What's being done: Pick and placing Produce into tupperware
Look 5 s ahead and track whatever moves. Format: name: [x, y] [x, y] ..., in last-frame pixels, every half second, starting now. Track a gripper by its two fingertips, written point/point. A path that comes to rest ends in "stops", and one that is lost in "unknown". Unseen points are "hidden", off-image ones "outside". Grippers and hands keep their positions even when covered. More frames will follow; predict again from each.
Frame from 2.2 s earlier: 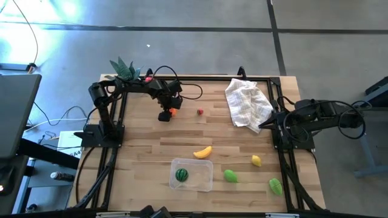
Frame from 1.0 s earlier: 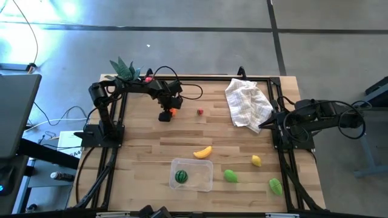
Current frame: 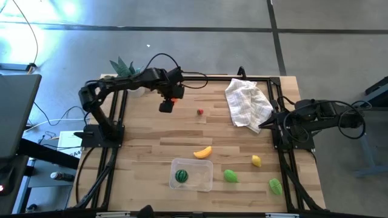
robot's left gripper: [175, 96]/[174, 104] [183, 100]/[179, 110] [188, 130]/[185, 140] [197, 157]/[192, 167] [203, 172]/[196, 181] [202, 175]/[195, 182] [200, 175]/[193, 183] stops

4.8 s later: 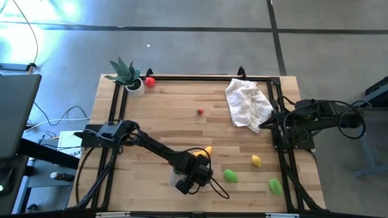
robot's left gripper: [199, 175]/[193, 183] [198, 174]/[191, 184] [199, 173]/[192, 183] [201, 170]/[194, 180] [208, 156]/[202, 168] [211, 146]/[209, 159] [214, 143]/[214, 155] [212, 140]/[213, 151] [208, 143]/[210, 153] [204, 148]/[207, 158] [200, 146]/[202, 156]

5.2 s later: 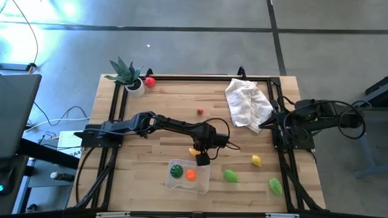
robot's left gripper: [198, 146]/[200, 157] [201, 146]/[201, 157] [199, 146]/[199, 156] [200, 148]/[200, 154] [200, 148]/[200, 154] [200, 147]/[200, 153] [202, 138]/[202, 144] [196, 140]/[194, 147] [194, 164]/[191, 171] [194, 178]/[191, 184] [195, 183]/[192, 189]

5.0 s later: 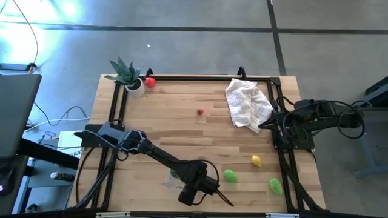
robot's left gripper: [195, 183]/[192, 189] [195, 185]/[193, 191] [197, 183]/[194, 189] [196, 182]/[194, 188] [196, 182]/[193, 188] [196, 182]/[193, 188] [195, 179]/[191, 190] [195, 179]/[192, 189] [198, 161]/[195, 171] [197, 119]/[194, 129] [184, 78]/[183, 87]

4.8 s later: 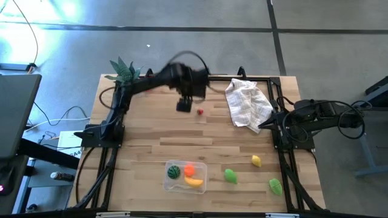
robot's left gripper: [191, 91]/[189, 101] [171, 65]/[172, 74] [156, 72]/[159, 79] [151, 73]/[154, 80] [150, 75]/[153, 82] [149, 75]/[153, 82] [148, 76]/[152, 86] [148, 79]/[153, 88] stops

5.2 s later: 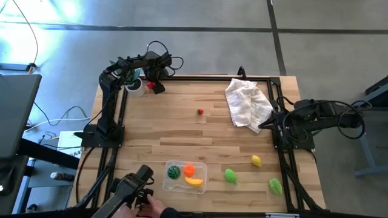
red toy apple: [151, 85] [151, 85] [151, 85] [150, 85] [151, 82] [158, 76] [174, 71] hidden hidden hidden hidden
robot's left gripper: [150, 82]/[153, 89] [150, 82]/[153, 89] [149, 82]/[153, 89] [149, 82]/[153, 89] [148, 80]/[152, 87] [154, 71]/[157, 79] [173, 67]/[175, 77] [191, 92]/[189, 103] [195, 129]/[192, 140] [189, 159]/[185, 171] [191, 175]/[185, 186]

